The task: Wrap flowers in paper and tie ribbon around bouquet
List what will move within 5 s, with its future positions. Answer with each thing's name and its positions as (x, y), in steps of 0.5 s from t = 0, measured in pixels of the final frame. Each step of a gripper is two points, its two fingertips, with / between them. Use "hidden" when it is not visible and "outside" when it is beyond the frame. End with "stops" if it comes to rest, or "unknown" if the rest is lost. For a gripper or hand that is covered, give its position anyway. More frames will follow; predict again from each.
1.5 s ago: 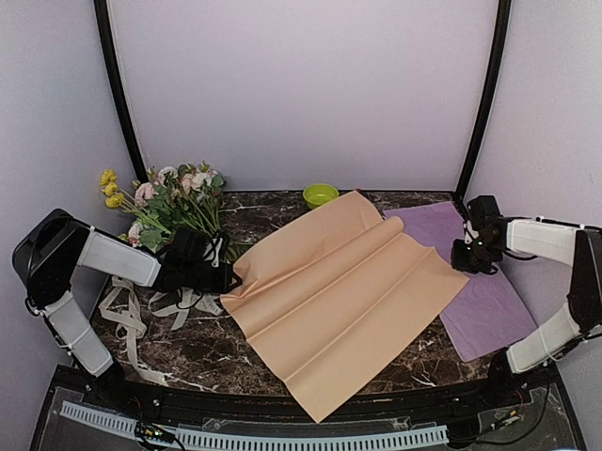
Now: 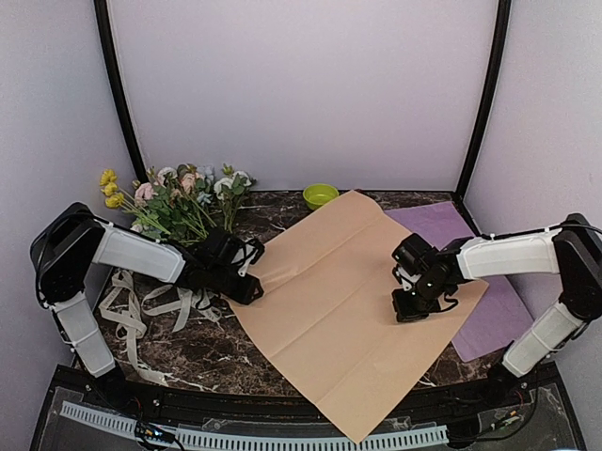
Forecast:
robot's left gripper: (251, 288)/(262, 294) (255, 292)/(266, 298) (236, 230)/(253, 231) (193, 222)/(206, 217) (204, 221)/(214, 217) (206, 217)/(211, 215) (204, 214)/(206, 214) (190, 206)/(193, 205) (180, 210)/(191, 205) (188, 214)/(198, 210) (192, 213)/(193, 212)
robot's right gripper: (400, 319)/(404, 319) (421, 301)/(426, 300) (406, 272)/(411, 271) (403, 264)/(409, 264) (403, 264)/(408, 264) (402, 265)/(407, 264) (401, 267)/(406, 266) (399, 266)/(405, 265) (399, 267)/(405, 266) (398, 271)/(404, 270) (396, 272)/(402, 271)

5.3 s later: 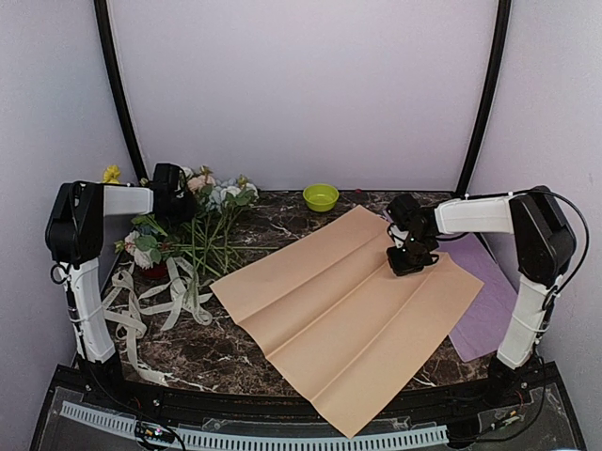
peach wrapping paper: (349, 315) (349, 315) (349, 315) (349, 315) (349, 315) (349, 315) (349, 315) (352, 318) (371, 336) (370, 327) (371, 324)
white rose with straight stem: (188, 205) (172, 165) (181, 149) (197, 166) (213, 183) (229, 195) (256, 175) (346, 149) (390, 273) (396, 264) (394, 251)
pale pink peony stem: (200, 208) (206, 206) (205, 197) (214, 216) (224, 236) (232, 254) (232, 262) stops
light blue flower stem: (213, 212) (213, 212) (213, 212) (208, 213) (203, 213) (200, 213) (205, 213) stops
robot's left gripper: (192, 212)/(193, 212) (175, 173)/(176, 173) (182, 164)/(183, 164) (198, 207)/(199, 207) (215, 223)/(216, 223) (222, 231)/(223, 231) (200, 208)/(219, 214) (230, 219)/(243, 225) (273, 258)/(285, 266) (288, 261)/(298, 273) (293, 275)/(302, 287)
robot's right gripper: (397, 273)/(402, 271) (395, 268)/(401, 266) (392, 260)/(398, 258) (303, 186)/(310, 187) (225, 202)/(236, 208) (224, 192)/(227, 194) (250, 165)/(251, 165) (348, 135)/(349, 135) (394, 263)/(395, 263) (396, 257)/(397, 257) (390, 233)/(391, 233)

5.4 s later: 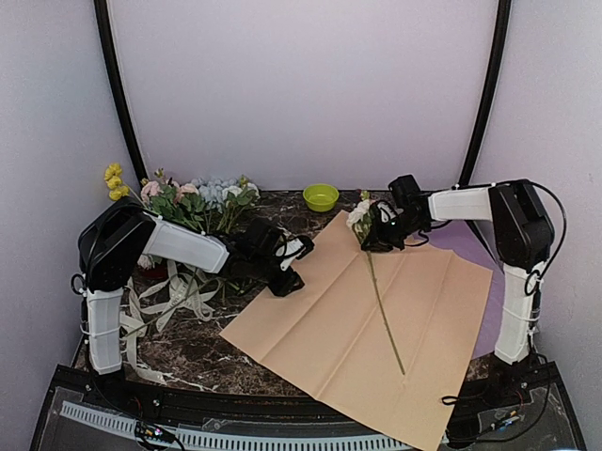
peach wrapping paper: (371, 324) (364, 321) (359, 320) stops
white rose with straight stem: (370, 256) (364, 235) (364, 243) stops
pale pink peony stem: (234, 260) (234, 260) (234, 260) (234, 261) (234, 262) (234, 250) (240, 214) (258, 181) (280, 180) (328, 199) (356, 225)
robot's left gripper: (293, 275)/(302, 286) (292, 274)/(301, 285) (282, 262)/(292, 274) (275, 225)/(293, 238) (242, 238)/(263, 251) (254, 245)/(256, 247) (244, 166)/(247, 168) (269, 150)/(271, 151) (277, 151)/(279, 152) (261, 174)/(283, 180) (262, 228)/(281, 233)
robot's right gripper: (363, 247)/(364, 247) (358, 230)/(359, 230) (368, 233)/(383, 235) (397, 259)/(412, 261) (396, 248)/(410, 250) (396, 253)/(410, 255) (388, 241)/(402, 242) (275, 190)/(291, 184) (271, 200)/(272, 200) (350, 186)/(352, 186) (354, 227)/(355, 228)

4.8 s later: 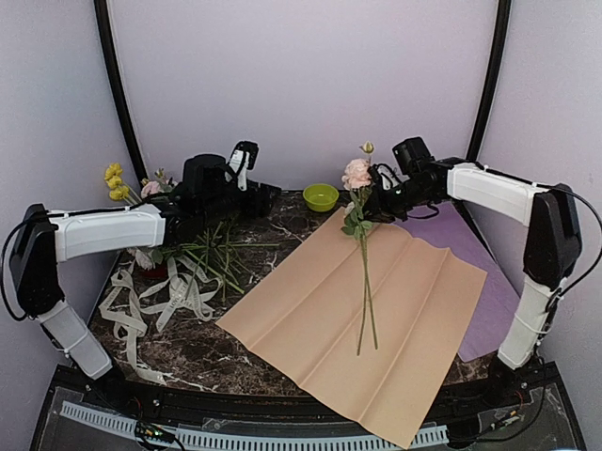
pale pink peony stem: (360, 215) (350, 233) (342, 246) stops
light blue flower stem: (205, 211) (205, 211) (205, 211) (208, 211) (213, 211) (207, 196) (254, 122) (300, 136) (346, 154) (363, 175) (360, 200)
robot's left gripper: (259, 187)/(281, 193) (260, 256)/(278, 262) (255, 244)/(274, 251) (203, 218)/(217, 218) (207, 226)/(211, 227) (199, 209)/(201, 209) (229, 162)/(231, 163) (282, 187)/(283, 188) (285, 195)/(297, 203) (255, 204)/(278, 210) (245, 211)/(268, 218)
robot's right gripper: (358, 217)/(360, 218) (351, 233)/(353, 233) (354, 223)/(365, 224) (364, 219)/(376, 220) (366, 228)/(377, 228) (366, 228)/(377, 228) (325, 201)/(336, 200) (286, 158)/(294, 157) (314, 170)/(315, 170) (364, 240)/(366, 240) (361, 248)/(372, 248)

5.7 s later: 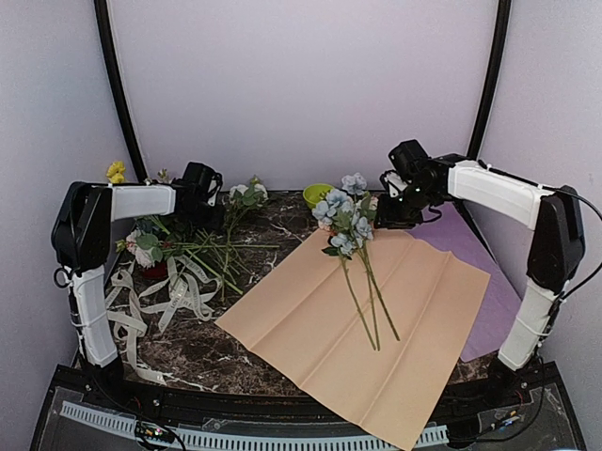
white flower with bent stem: (240, 219) (239, 219) (226, 202) (206, 133) (246, 113) (313, 137) (333, 148) (354, 188) (376, 227) (380, 242) (380, 246)
robot's left gripper: (208, 220)/(222, 222) (211, 226)/(221, 228) (209, 225)/(211, 226) (184, 157)/(186, 158) (247, 146)/(248, 147) (306, 189)/(306, 189) (304, 198)/(314, 208) (287, 214)/(307, 222) (281, 240)/(301, 248) (277, 238)/(297, 246) (271, 234)/(291, 244)
robot's right gripper: (374, 226)/(387, 226) (374, 231)/(387, 231) (375, 231)/(388, 231) (375, 228)/(389, 228) (328, 188)/(339, 187) (294, 162)/(302, 162) (335, 160)/(336, 160) (387, 226)/(389, 226) (375, 244)/(378, 244) (372, 239)/(384, 240) (388, 234)/(404, 232)

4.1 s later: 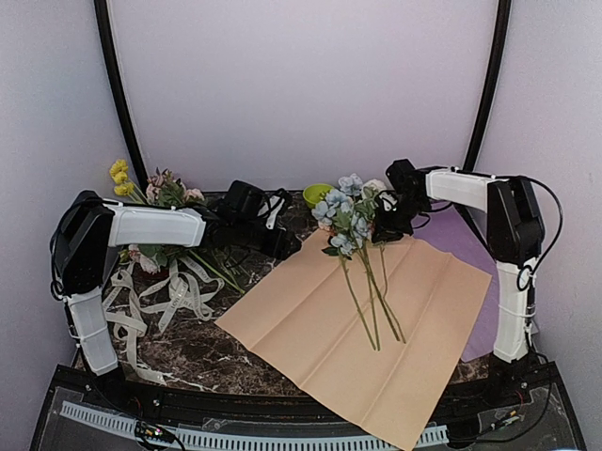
dusty pink rose stem: (180, 213) (180, 213) (180, 213) (180, 213) (180, 213) (180, 213) (179, 200) (176, 164) (204, 148) (258, 150) (298, 175)
robot's left gripper: (280, 240)/(300, 248) (277, 238)/(297, 246) (264, 230)/(284, 239) (215, 209)/(235, 220) (202, 211)/(216, 213) (177, 207)/(196, 203) (190, 213)/(191, 213) (169, 163)/(170, 163) (225, 128)/(225, 128) (281, 141)/(281, 141) (261, 153)/(281, 151)
robot's right gripper: (373, 240)/(377, 241) (373, 236)/(386, 238) (385, 240)/(401, 238) (378, 249)/(394, 245) (375, 257)/(391, 253) (375, 260)/(390, 255) (374, 262)/(390, 257) (373, 262)/(389, 256) (314, 197)/(326, 194) (271, 195)/(275, 192) (312, 191)/(312, 191)

